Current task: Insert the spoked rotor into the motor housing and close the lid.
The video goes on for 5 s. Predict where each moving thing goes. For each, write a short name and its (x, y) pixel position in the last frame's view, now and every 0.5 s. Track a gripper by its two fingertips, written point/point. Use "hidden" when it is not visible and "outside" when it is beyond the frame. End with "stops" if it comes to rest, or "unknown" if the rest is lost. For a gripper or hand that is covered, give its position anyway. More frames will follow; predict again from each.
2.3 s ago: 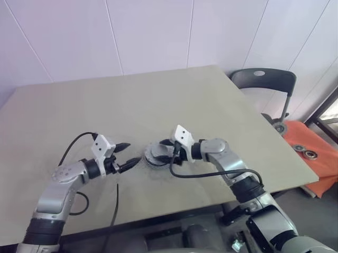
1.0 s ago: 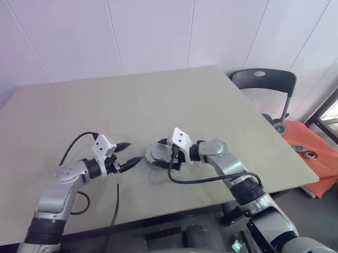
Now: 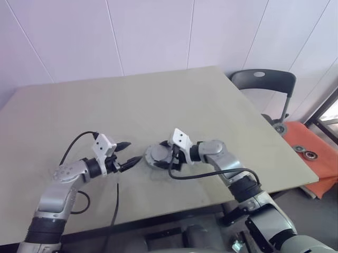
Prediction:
round gray metal lid: (159, 154) (159, 154) (159, 155) (158, 155) (157, 154) (155, 154) (154, 154) (152, 154) (149, 155) (147, 155) (146, 155)
right gripper: (159, 143)/(153, 164) (158, 144)/(153, 164) (158, 145)/(154, 162) (157, 145)/(152, 161) (156, 144)/(151, 160) (154, 144)/(149, 159) (153, 143)/(147, 159) (150, 144)/(145, 160) (148, 144)/(143, 160) stops

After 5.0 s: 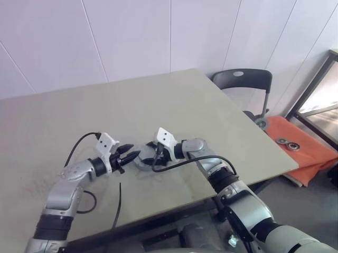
round gray metal lid: (146, 155) (147, 155) (149, 156) (152, 157) (153, 157) (153, 158) (151, 155) (151, 152) (152, 155) stops
left gripper: (134, 145)/(141, 151) (127, 137)/(135, 142) (127, 138)/(135, 143) (127, 139)/(135, 144) stops
right gripper: (146, 144)/(141, 161) (145, 145)/(141, 161) (146, 146)/(145, 163) (150, 147)/(149, 163) (152, 148)/(150, 164) (153, 150)/(150, 165) (151, 146)/(147, 160) (151, 143)/(146, 158) (151, 146)/(147, 161) stops

